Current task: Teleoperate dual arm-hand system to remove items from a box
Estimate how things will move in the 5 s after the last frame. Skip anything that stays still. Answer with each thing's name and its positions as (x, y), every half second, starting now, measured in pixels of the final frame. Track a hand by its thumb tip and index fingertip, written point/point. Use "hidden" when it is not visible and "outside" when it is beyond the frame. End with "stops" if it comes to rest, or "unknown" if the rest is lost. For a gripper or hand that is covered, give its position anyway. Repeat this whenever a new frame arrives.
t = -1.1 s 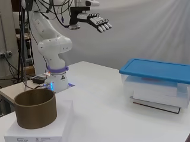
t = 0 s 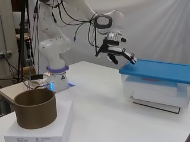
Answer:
blue plastic lid: (160, 70) (160, 70) (161, 67) (166, 56) (172, 55) (165, 52) (133, 46) (103, 67) (101, 73) (98, 78) (97, 80)
five-fingered robot hand: (117, 63)/(137, 61) (120, 66)/(138, 64) (123, 62)/(140, 61) (133, 38)/(148, 36) (147, 36)/(159, 33) (139, 35)/(147, 32) (113, 20)/(122, 19) (101, 18)/(118, 18) (124, 35)/(143, 37) (148, 52)/(168, 57) (150, 60)/(168, 65)

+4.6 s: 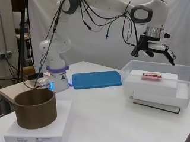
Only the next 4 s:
red snack packet: (152, 77) (151, 75) (149, 74) (137, 70) (108, 62) (71, 59) (39, 62) (34, 64) hidden
five-fingered robot hand: (152, 56)/(173, 61) (150, 61)/(167, 66) (147, 67)/(161, 71) (134, 67)/(146, 70) (107, 59)/(117, 62) (72, 57)/(80, 57) (40, 61)/(45, 59) (36, 63)/(36, 63) (40, 64)/(30, 69)

